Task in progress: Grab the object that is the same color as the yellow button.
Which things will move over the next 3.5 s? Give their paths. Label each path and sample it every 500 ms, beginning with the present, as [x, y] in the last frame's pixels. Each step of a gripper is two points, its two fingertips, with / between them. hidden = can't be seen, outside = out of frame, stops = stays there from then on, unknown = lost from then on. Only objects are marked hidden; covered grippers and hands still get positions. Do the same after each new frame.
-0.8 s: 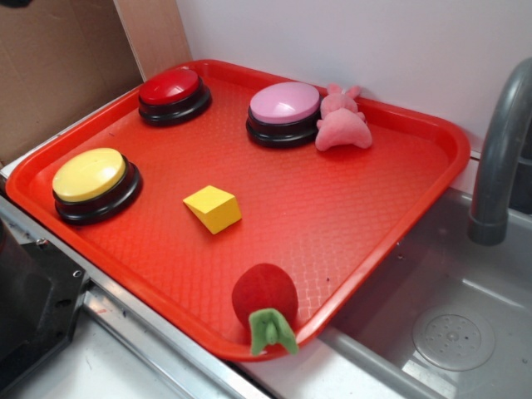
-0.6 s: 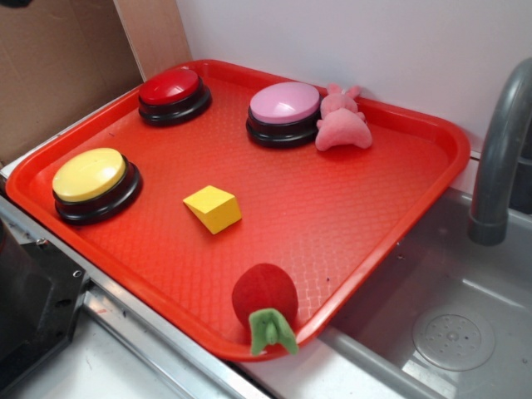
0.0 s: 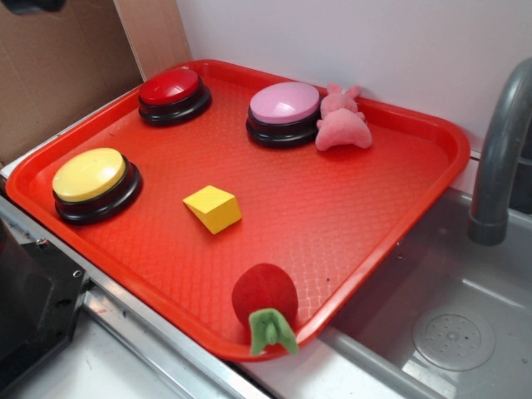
yellow wedge block: [214, 209] [214, 209] [214, 209] [214, 209] [215, 210] [208, 206] [196, 123] [162, 44]
robot's right gripper: outside/[44, 5] [47, 77]/[133, 63] [118, 144]/[190, 123] [174, 207]/[239, 187] [204, 234]/[261, 213] [195, 232]/[245, 212] [171, 133]/[226, 132] [155, 37]/[203, 35]

